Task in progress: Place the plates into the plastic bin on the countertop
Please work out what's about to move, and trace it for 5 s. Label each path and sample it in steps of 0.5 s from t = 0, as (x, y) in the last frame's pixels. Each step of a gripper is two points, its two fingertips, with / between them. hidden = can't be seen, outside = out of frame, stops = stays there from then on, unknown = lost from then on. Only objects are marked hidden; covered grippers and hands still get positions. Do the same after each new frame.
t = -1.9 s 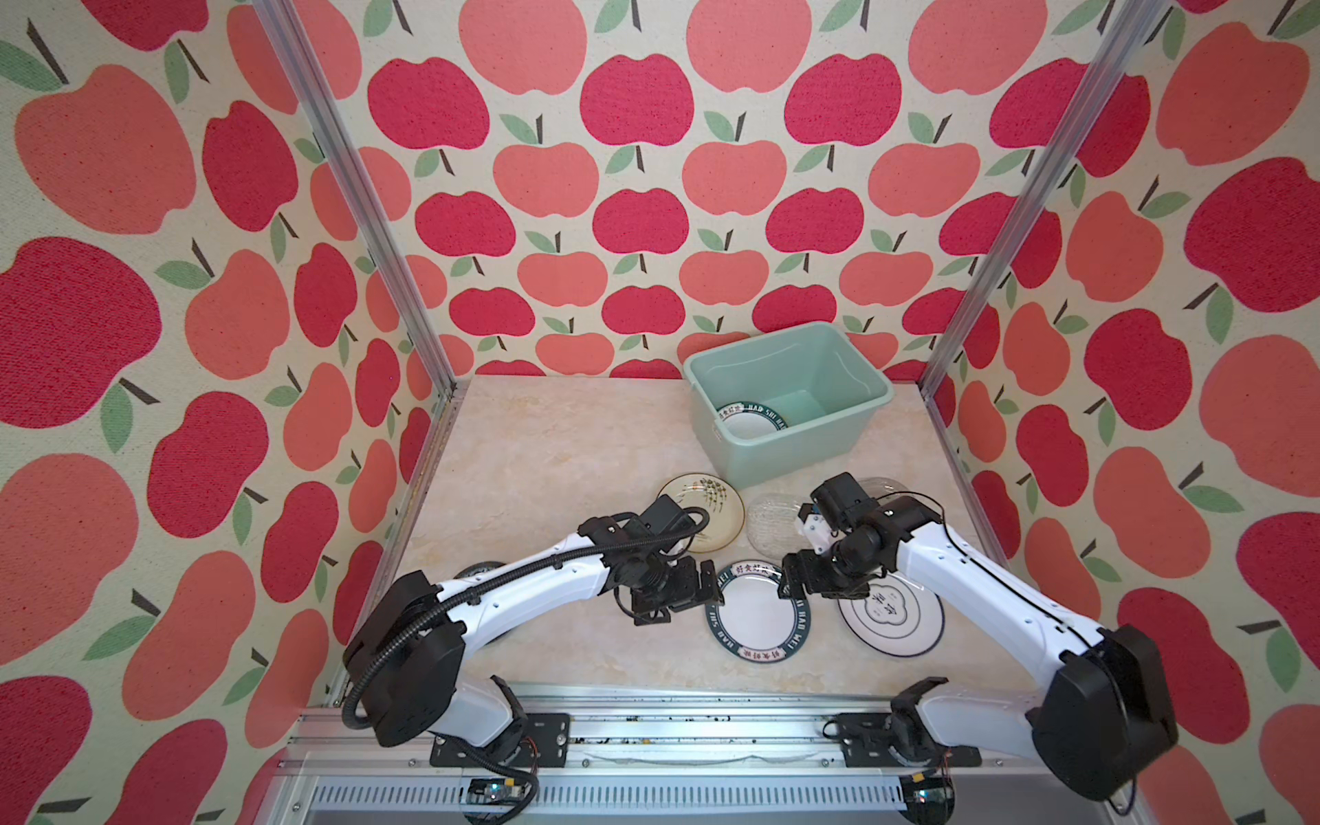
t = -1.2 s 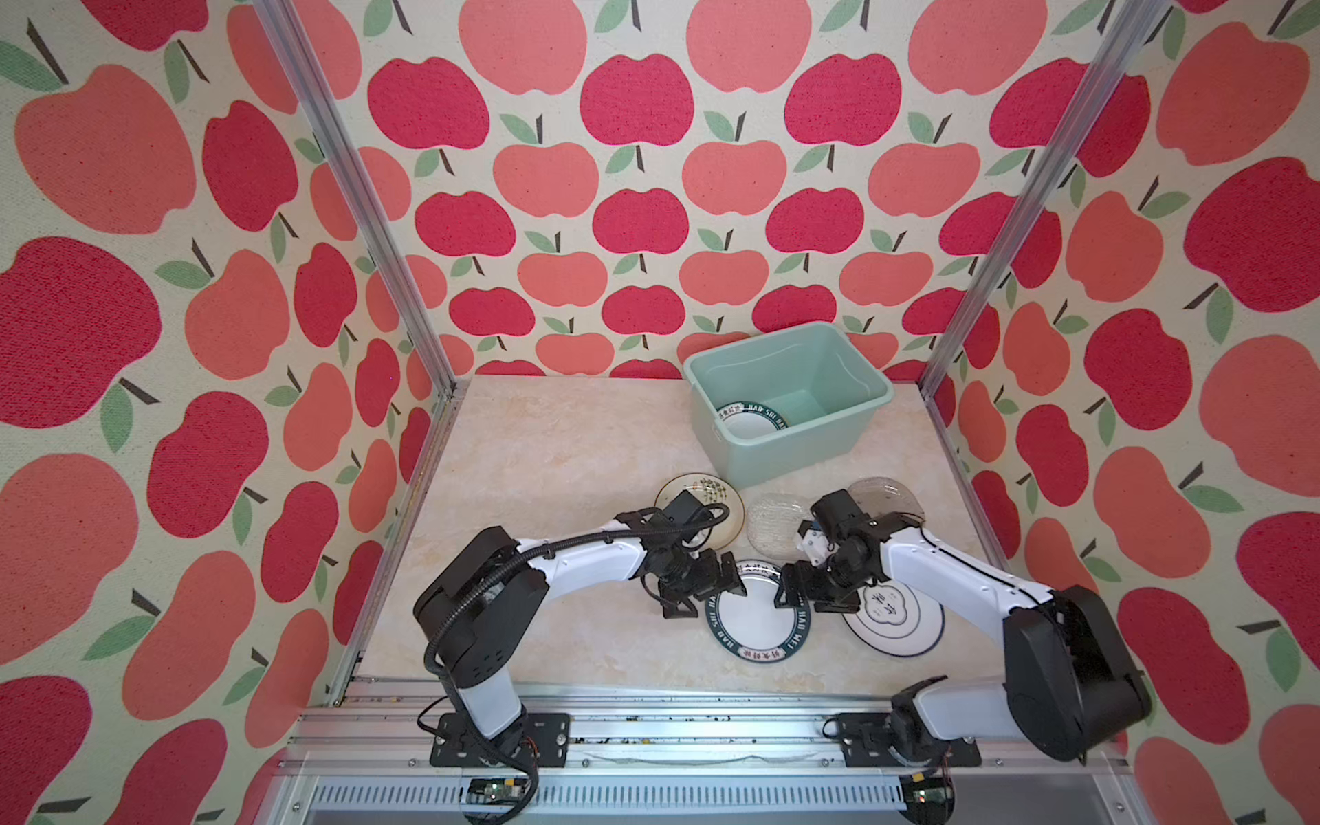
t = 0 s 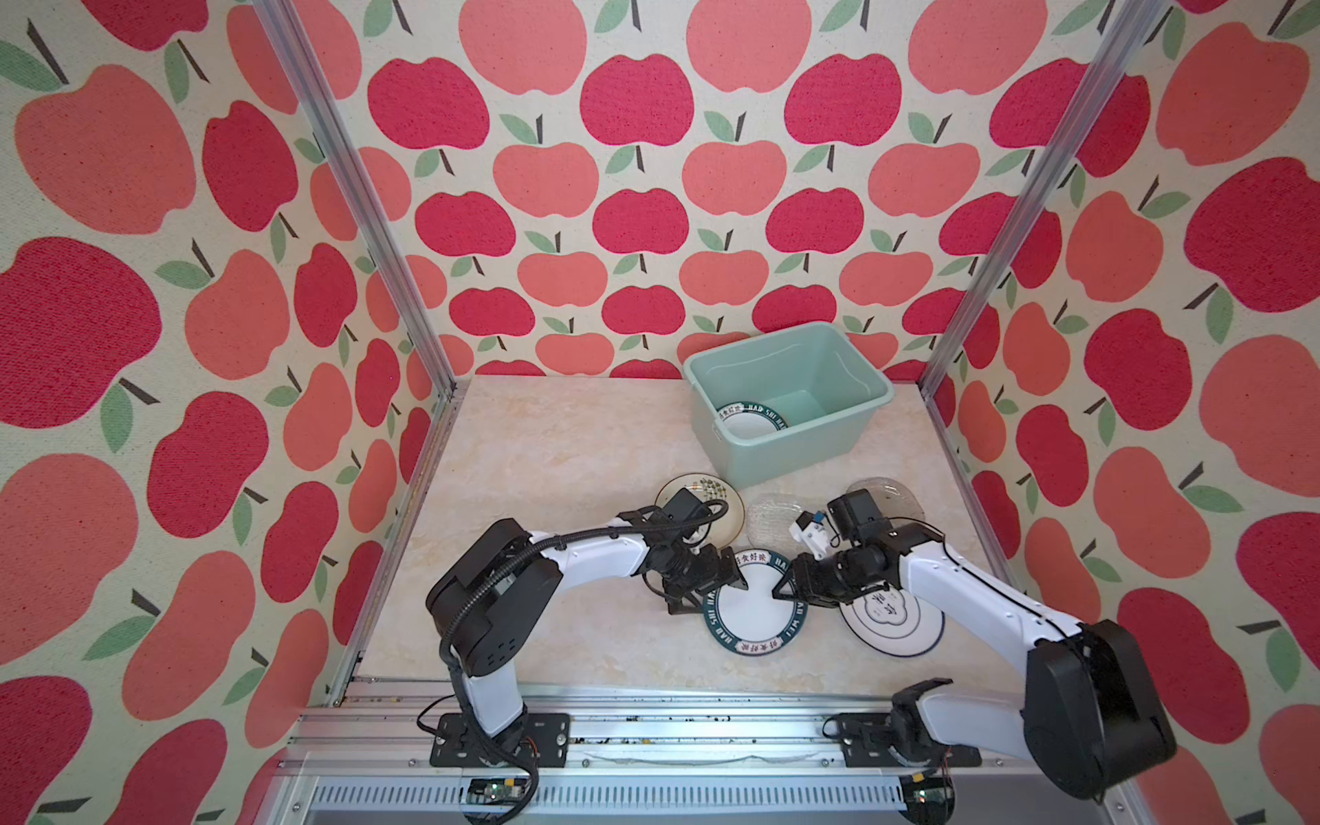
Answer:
white plate with green lettered rim: (755, 602) (757, 552) (760, 463) (763, 407) (767, 373) (759, 400) (757, 413) (754, 424) stops
left gripper: (745, 586)/(732, 549) (712, 558)/(692, 523) (647, 506)/(618, 479) (626, 472)/(596, 449) (635, 452)/(610, 427) (647, 449)/(622, 422) (656, 445)/(632, 418) (663, 441)/(640, 414) (667, 439)/(644, 411) (701, 461)/(683, 428) (763, 524)/(751, 487)
right gripper: (773, 592)/(780, 598) (778, 545)/(783, 552) (784, 458)/(789, 466) (785, 403)/(791, 411) (784, 371)/(790, 377) (776, 395)/(783, 401) (773, 409)/(779, 415) (772, 415)/(776, 425) (768, 406)/(770, 426) (796, 389)/(800, 412) (853, 453)/(853, 479)

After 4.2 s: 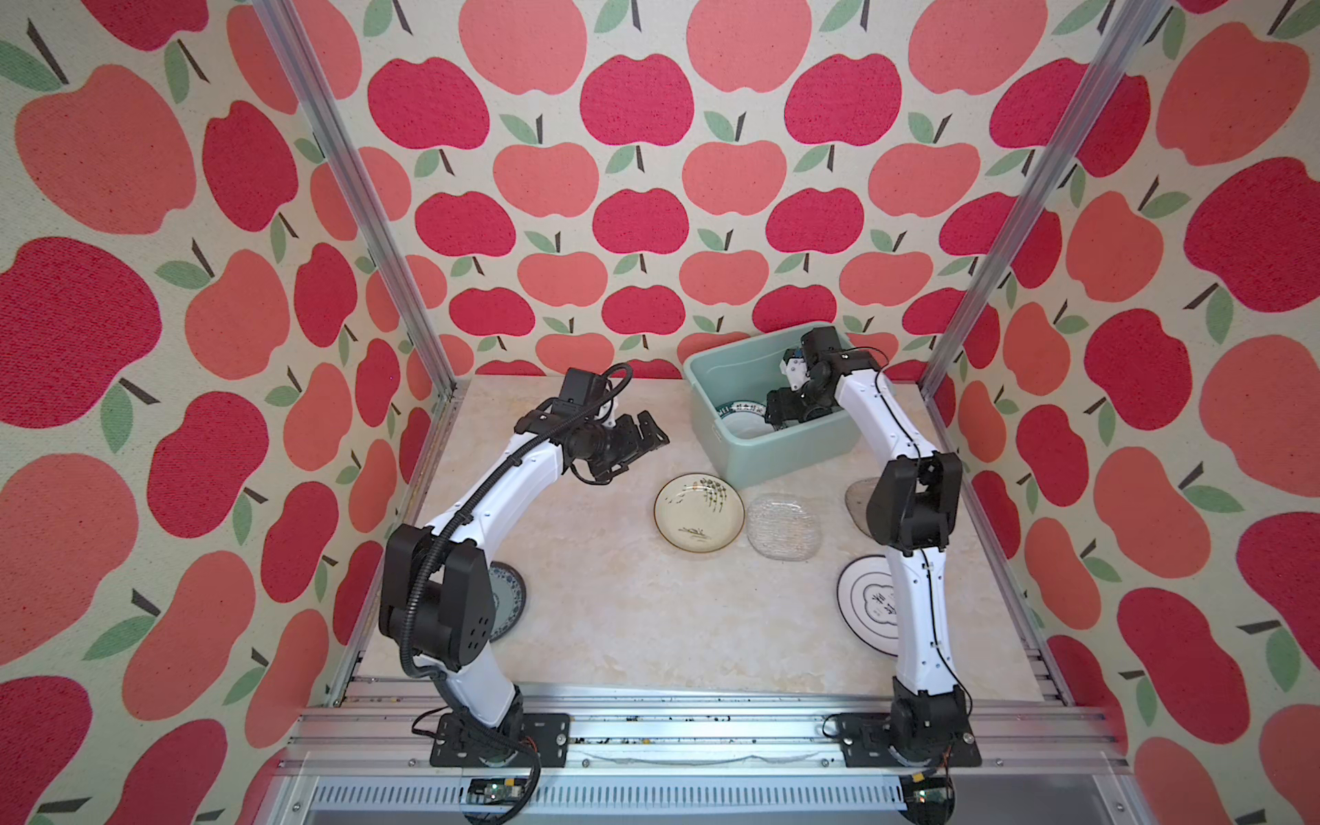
white plate with thin black outline: (889, 604) (889, 604) (889, 604) (889, 604) (889, 604) (889, 604) (889, 604) (876, 602) (844, 596) (811, 598) (795, 600)
left gripper: (668, 439)/(646, 410) (718, 472)/(701, 437) (786, 551)/(776, 512) (813, 577)/(805, 537) (825, 584)/(818, 545) (836, 590)/(829, 551) (837, 590)/(829, 551) (828, 588)/(820, 547) (806, 582)/(796, 543) (799, 580)/(788, 542) (798, 576)/(786, 539)
right gripper: (767, 400)/(769, 423) (811, 384)/(815, 406) (874, 488)/(872, 515) (898, 528)/(906, 563) (907, 545)/(932, 587) (915, 560)/(954, 609) (908, 569)/(949, 614) (892, 571)/(932, 610) (858, 569)/(896, 599) (823, 567)/(858, 587) (811, 563)/(842, 582)

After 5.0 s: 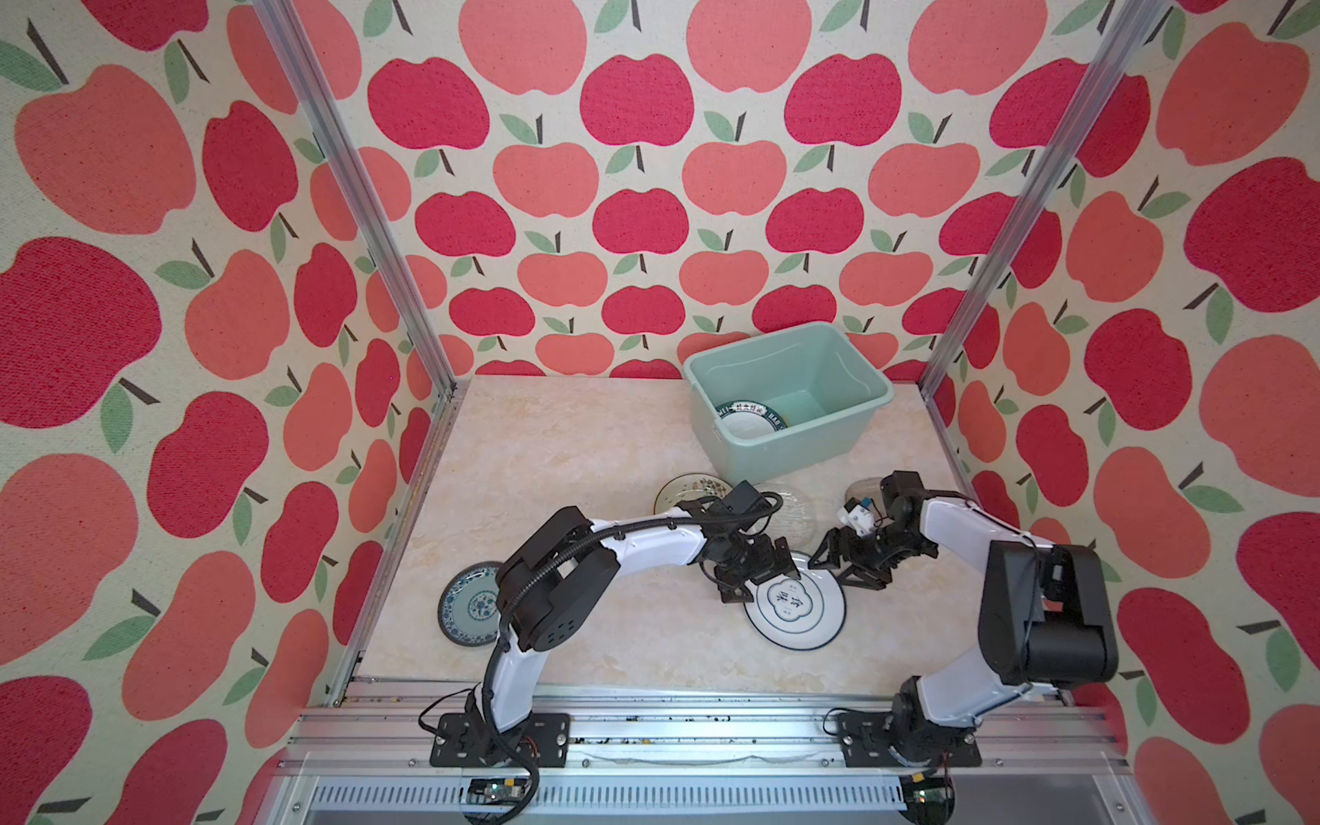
white plate with thin black outline: (794, 600) (794, 600) (790, 600) (784, 602) (782, 604) (784, 552) (787, 488) (780, 384) (766, 372) (750, 394) (747, 412)
left gripper: (798, 575)/(786, 538) (788, 563)/(775, 528) (778, 577)/(767, 540) (778, 575)/(765, 538) (774, 574)/(763, 538) (729, 524)/(709, 495) (674, 462)/(641, 441) (575, 439)/(540, 423) (593, 439)/(566, 416) (601, 438)/(576, 411) (604, 436)/(579, 409)
right gripper: (811, 563)/(841, 582) (808, 565)/(839, 582) (806, 565)/(837, 582) (802, 565)/(831, 582) (792, 569)/(807, 576) (798, 521)/(808, 528) (807, 461)/(816, 469) (806, 369)/(813, 377) (789, 357)/(795, 365) (769, 379)/(776, 386) (760, 399)/(766, 405)

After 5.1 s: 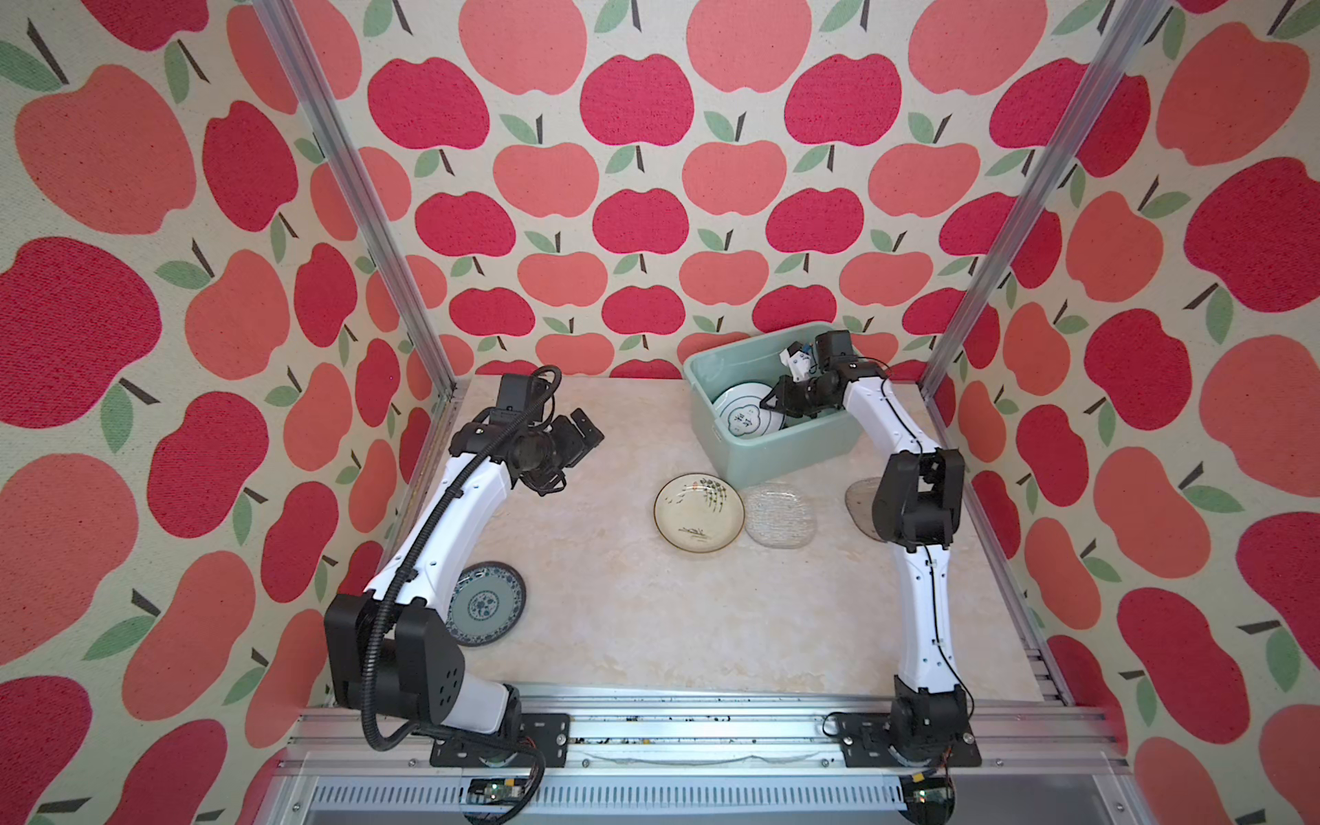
blue patterned plate: (481, 602) (481, 602) (481, 602) (481, 602) (481, 602) (481, 602) (481, 602) (482, 603) (493, 596) (515, 576) (537, 555)
left gripper: (604, 435)/(580, 408) (606, 435)/(581, 408) (599, 437)/(576, 408) (539, 474)/(509, 446) (477, 542)/(454, 513) (445, 597)/(449, 564) (438, 585)/(441, 553) (443, 588)/(448, 557) (454, 581)/(461, 549) (465, 565)/(473, 528) (477, 548)/(485, 508)
right gripper: (759, 402)/(765, 408) (761, 411)/(767, 419) (768, 398)/(778, 414) (725, 387)/(745, 403) (616, 464)/(645, 482) (545, 563)/(576, 580) (526, 583)/(553, 601) (516, 582)/(539, 602) (517, 579)/(536, 596) (537, 566)/(551, 579) (557, 553)/(566, 562)

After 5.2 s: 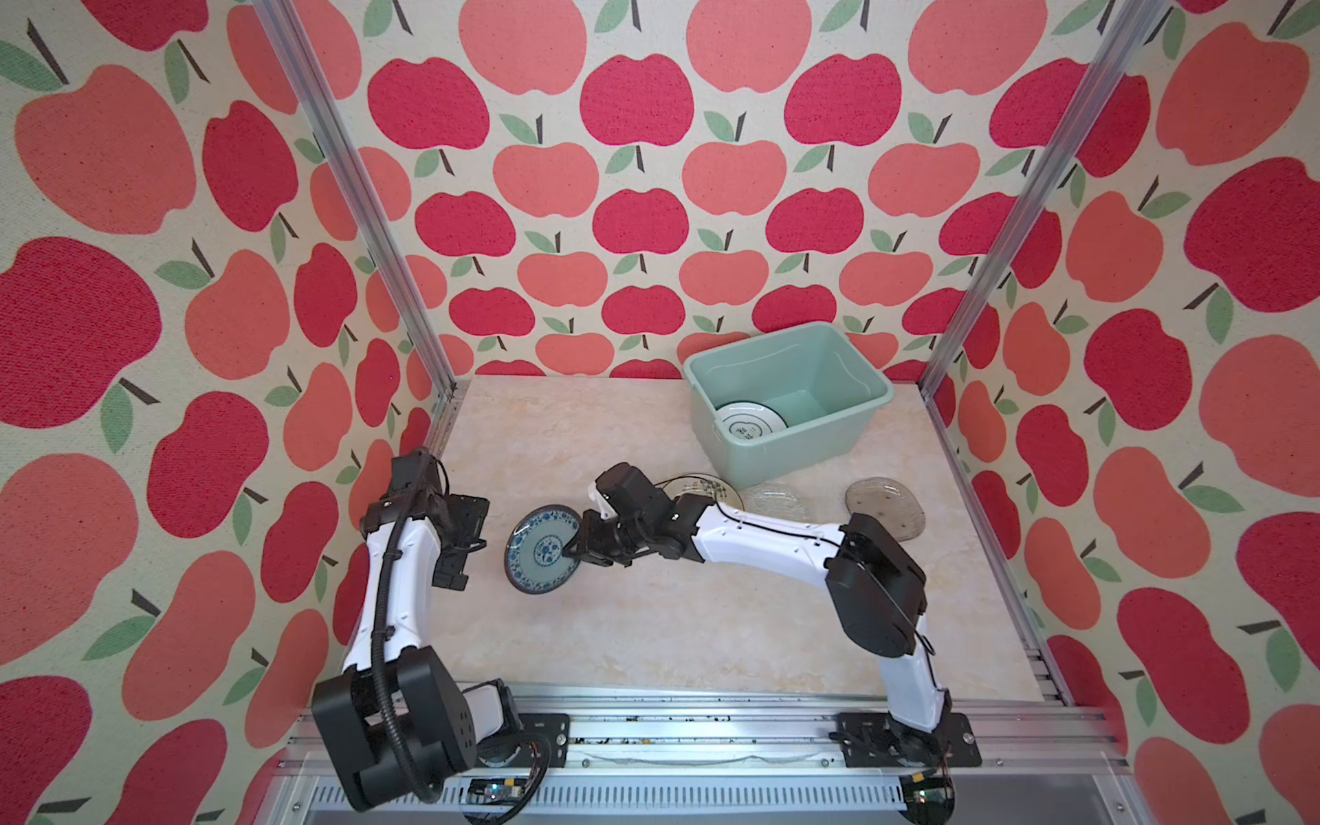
blue patterned plate: (544, 549) (670, 429) (757, 369) (766, 382) (753, 408) (751, 418) stops
left gripper: (481, 542)/(489, 501) (546, 468)/(513, 446) (611, 464)/(591, 434) (644, 476)/(635, 440) (662, 480)/(656, 444) (669, 478)/(664, 443) (674, 478)/(670, 445) (681, 497)/(675, 467) (683, 519)/(677, 494) (677, 534)/(674, 514) (671, 542)/(673, 523)
right gripper: (563, 549)/(571, 557) (688, 434)/(696, 442) (774, 374)/(782, 382) (779, 384)/(787, 391) (762, 407)/(770, 413) (759, 415)/(765, 423) (763, 408)/(765, 425) (776, 377)/(786, 394) (786, 390)/(804, 406) (791, 442)/(812, 459) (796, 469)/(818, 488)

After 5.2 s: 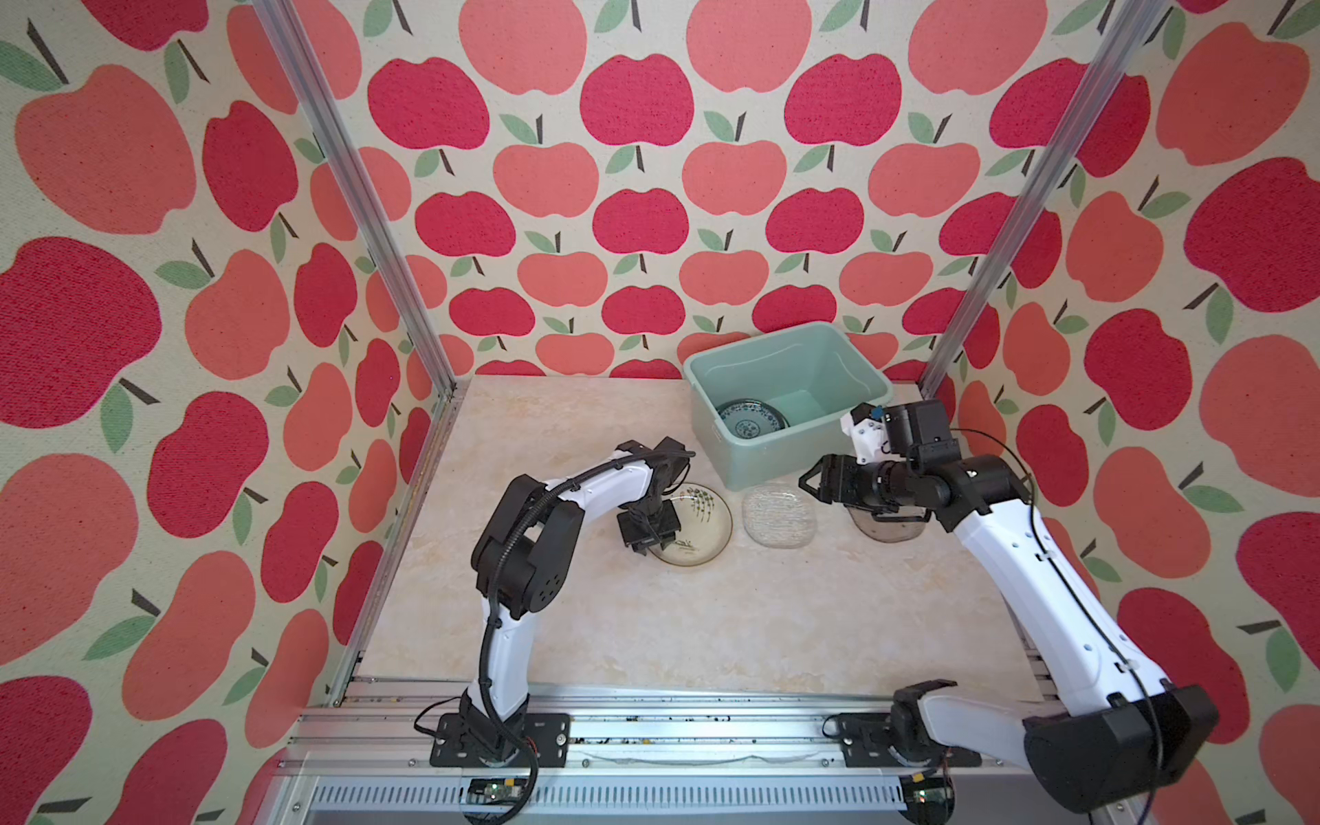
cream plate with plant motif: (687, 524) (658, 555) (648, 565) (648, 568) (648, 569) (650, 569) (652, 567) (654, 565) (658, 560) (670, 535) (681, 514)
left gripper: (668, 544)/(672, 526) (637, 573)/(643, 557) (626, 583)/(632, 567) (623, 584)/(629, 568) (621, 586)/(627, 569) (621, 586)/(627, 569) (624, 585)/(629, 568) (627, 584)/(631, 568) (630, 579)/(633, 563) (638, 546)/(627, 527) (646, 518)/(623, 497)
right gripper: (798, 481)/(821, 499) (767, 502)/(792, 518) (702, 536)/(727, 552) (686, 548)/(709, 569) (672, 557)/(697, 577) (673, 557)/(697, 575) (675, 558)/(695, 572) (678, 558)/(693, 568) (683, 556)/(693, 562) (697, 531)/(707, 537) (709, 509)/(720, 516)

